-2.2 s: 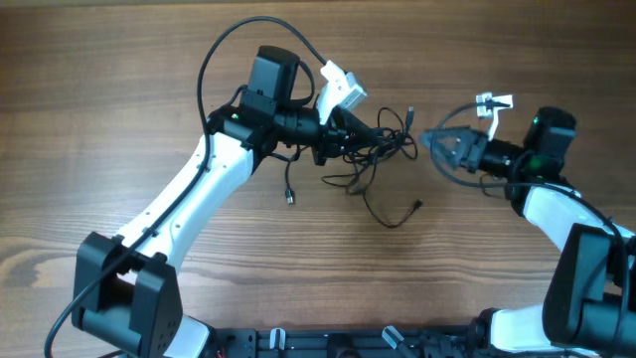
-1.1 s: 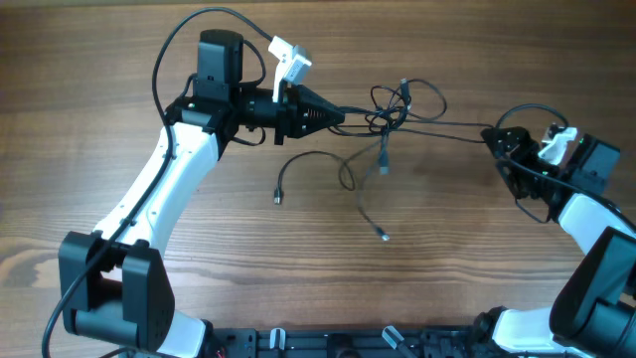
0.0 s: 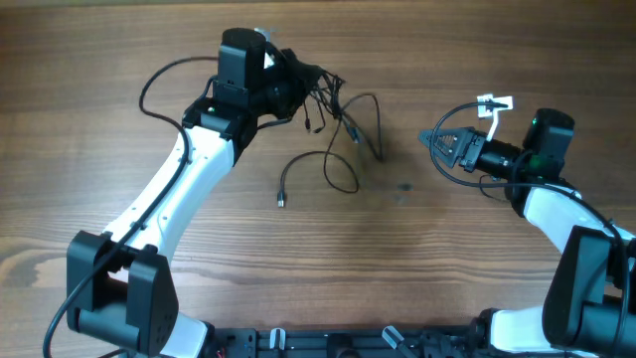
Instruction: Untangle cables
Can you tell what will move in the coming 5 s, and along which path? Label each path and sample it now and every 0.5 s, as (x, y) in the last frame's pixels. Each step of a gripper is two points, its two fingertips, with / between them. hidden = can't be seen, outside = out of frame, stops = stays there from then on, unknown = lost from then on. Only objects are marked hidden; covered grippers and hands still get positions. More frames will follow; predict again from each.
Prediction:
black cable with silver USB plug: (326, 149) (330, 152) (335, 155) (340, 158) (338, 162) (334, 160) (344, 163) (355, 161) (354, 163) (353, 165) (350, 170)
thin black cable: (343, 121) (346, 124) (359, 135) (369, 145) (366, 147) (361, 140) (372, 147) (390, 139) (391, 138) (391, 137) (388, 134)
thicker black cable with small plugs: (346, 111) (354, 119) (367, 126) (377, 133) (374, 139) (371, 133) (380, 137) (396, 128) (398, 130) (400, 132) (401, 137)
robot's left gripper: (320, 72)/(320, 72) (325, 85)/(325, 84) (342, 93)/(342, 93) (367, 107)/(367, 107) (376, 107)/(376, 106) (339, 95)/(339, 95) (352, 127)/(356, 109) (368, 160)/(390, 143) (352, 139)/(356, 135) (351, 158)/(375, 134) (335, 114)/(335, 114)
robot's right gripper: (420, 135)/(430, 134) (377, 143)/(387, 153) (382, 141)/(384, 156) (384, 142)/(384, 154) (356, 140)/(357, 142) (377, 133)/(389, 145) (372, 125)/(372, 125) (392, 124)/(392, 124) (396, 134)/(396, 134) (405, 130)/(405, 130) (401, 145)/(401, 145)

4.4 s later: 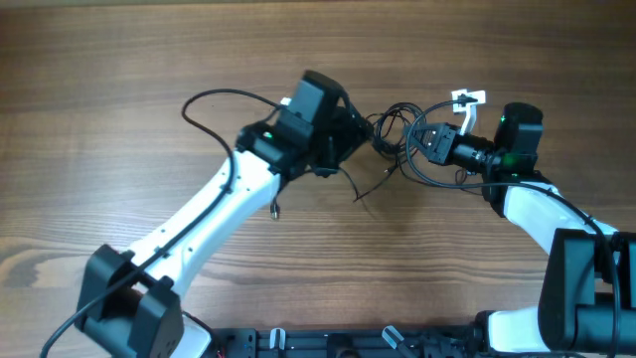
black cable with silver USB plug: (354, 164) (351, 169) (348, 174) (348, 176) stops
thin black cable: (392, 137) (389, 134) (386, 131) (381, 140) (375, 147) (361, 146) (366, 147) (366, 136) (365, 138) (364, 146) (363, 152)
thicker black cable with small plugs: (399, 131) (400, 136) (401, 141) (396, 143) (392, 145) (393, 143) (394, 143) (391, 147) stops
robot's left gripper: (345, 151)/(371, 128) (351, 131)/(351, 131) (319, 127)/(323, 124) (331, 144)/(358, 128) (331, 113)/(331, 113) (269, 102)/(282, 71) (352, 181)/(360, 136) (359, 161)/(359, 161) (370, 111)/(371, 111) (305, 151)/(343, 132) (336, 158)/(369, 154)
robot's right gripper: (405, 130)/(405, 130) (400, 142)/(400, 142) (413, 142)/(413, 142) (396, 144)/(396, 144) (396, 145)/(396, 145) (405, 144)/(406, 144) (405, 145)/(405, 145) (405, 147)/(405, 147) (405, 149)/(405, 149) (396, 142)/(396, 142) (395, 146)/(395, 146)

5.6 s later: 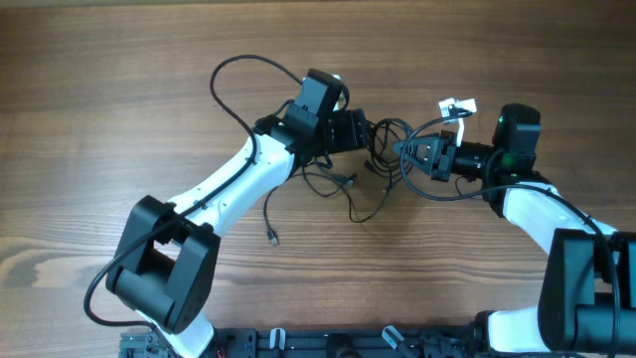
black cable with silver USB plug: (346, 180) (347, 181) (335, 165) (324, 156) (334, 161) (352, 161) (366, 160) (366, 164) (355, 164) (345, 166) (347, 169)
thin black cable: (363, 159) (368, 161) (355, 141) (339, 130) (337, 138) (340, 144) (347, 149) (358, 154) (341, 154) (327, 155) (333, 155)
thicker black cable with small plugs: (388, 148) (389, 150) (369, 125) (350, 108) (356, 109) (364, 109) (370, 114) (383, 121) (367, 128) (353, 133) (356, 138)
robot's left gripper: (342, 135)/(371, 131) (363, 131)/(383, 133) (352, 128)/(352, 128) (309, 110)/(310, 110) (333, 108)/(333, 107) (324, 111)/(325, 111) (354, 115)/(354, 115) (364, 126)/(365, 125) (291, 86)/(291, 86) (330, 103)/(330, 103) (366, 118)/(366, 118)
robot's right gripper: (394, 146)/(394, 146) (394, 150)/(394, 150) (396, 150)/(398, 150) (391, 152)/(393, 143) (391, 149)/(392, 149) (453, 152)/(453, 152) (411, 138)/(417, 135) (382, 135)/(382, 135) (402, 153)/(403, 154) (376, 152)/(383, 150) (360, 149)/(364, 150)

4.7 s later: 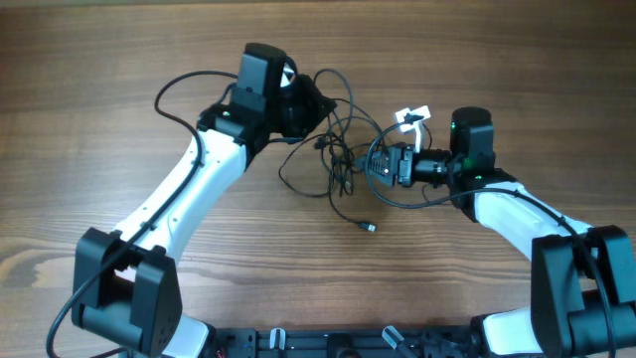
black cable with silver USB plug: (343, 167) (350, 170) (357, 172) (363, 173) (361, 171) (352, 163) (320, 172) (274, 194) (291, 203) (302, 202) (320, 188)
thin black cable: (324, 155) (339, 156) (352, 157) (363, 159) (358, 154) (337, 144) (290, 150) (226, 168) (253, 150) (271, 143) (287, 134)
thicker black cable with small plugs: (348, 134) (362, 140) (374, 144) (385, 144) (381, 142) (403, 137) (451, 134) (510, 134) hidden hidden (624, 177)
robot's left gripper: (334, 105)/(334, 105) (355, 102)/(356, 102) (306, 134)/(320, 119) (361, 184)/(375, 163) (359, 140)/(359, 139) (341, 143)/(341, 143) (168, 135)/(168, 135) (152, 140)/(152, 140) (299, 135)/(299, 135) (325, 136)/(325, 136) (326, 133)/(326, 133)
robot's right gripper: (357, 162)/(365, 158) (372, 157)/(376, 158) (394, 143)/(420, 159) (417, 144)/(440, 165) (387, 153)/(406, 166) (400, 143)/(400, 144) (576, 137)/(576, 137) (572, 108)/(572, 109) outside outside outside

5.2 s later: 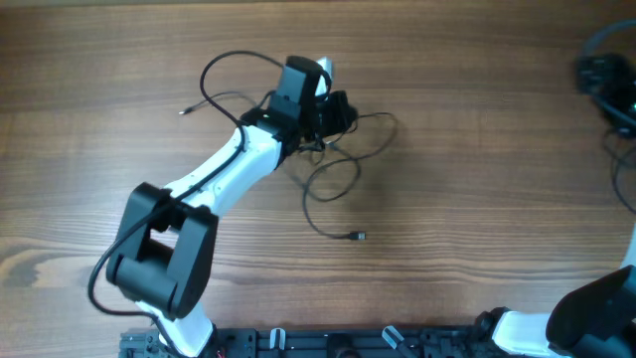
black cable with silver USB plug: (330, 179) (350, 171) (340, 175) (340, 175) (336, 175) (388, 164) (422, 164) (424, 179) (370, 198) (371, 195) (363, 200)
thin black cable: (296, 128) (338, 119) (324, 136) (328, 138) (332, 129) (358, 129) (308, 133) (239, 146) (290, 139) (295, 139) (281, 136)
robot's left gripper: (357, 111)/(357, 111) (340, 91)/(340, 91) (316, 104)/(316, 104) (327, 108)/(327, 108) (327, 101)/(327, 101) (278, 133)/(278, 133) (177, 156)/(177, 156) (82, 201)/(82, 201) (207, 165)/(223, 143) (326, 122)/(339, 111) (374, 162)/(389, 131)
robot's right gripper: (562, 63)/(590, 93) (389, 118)/(422, 108) (371, 126)/(398, 131) (360, 131)/(380, 127) (340, 140)/(340, 139) (457, 92)/(457, 92) (509, 108)/(510, 108) (526, 127)/(526, 128) (401, 131)/(401, 131) stops

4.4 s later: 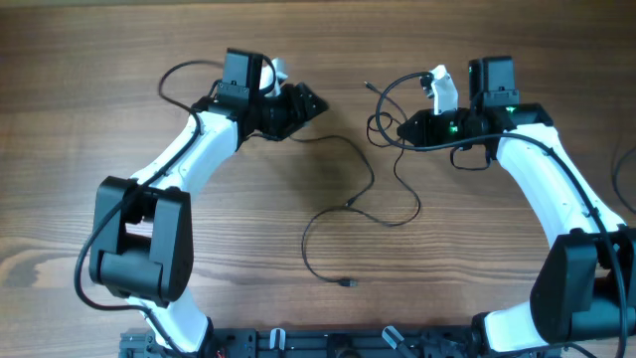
black cable with silver USB plug: (373, 194) (364, 199) (356, 204) (348, 204) (343, 202) (341, 202) (339, 202) (337, 202) stops
thin black cable: (298, 139) (284, 137) (270, 134) stops
robot's left gripper: (303, 124)/(325, 108) (375, 166)/(392, 137) (364, 140)/(367, 130) (354, 124)/(354, 124) (343, 117)/(343, 117) (357, 125)/(357, 125) (360, 127)/(360, 127) (342, 110)/(342, 110) (349, 120)/(349, 120) (349, 123)/(349, 123) (328, 120)/(328, 120)
robot's right gripper: (400, 131)/(400, 131) (400, 127)/(400, 127) (384, 136)/(384, 136) (386, 132)/(397, 133) (369, 135)/(372, 127) (355, 134)/(357, 129) (356, 132)/(356, 131) (383, 123)/(384, 111) (348, 132)/(353, 121) (361, 120)/(361, 120) (374, 112)/(379, 103)

